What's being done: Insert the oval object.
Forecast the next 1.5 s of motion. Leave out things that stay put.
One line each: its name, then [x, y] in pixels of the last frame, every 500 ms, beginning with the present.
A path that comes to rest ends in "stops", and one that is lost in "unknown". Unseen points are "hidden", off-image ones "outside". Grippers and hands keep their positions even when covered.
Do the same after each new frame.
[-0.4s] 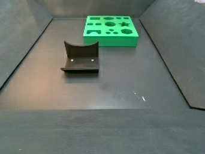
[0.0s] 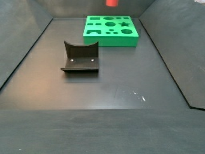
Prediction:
red oval peg: [112, 3] [109, 8] [109, 9] [110, 10]

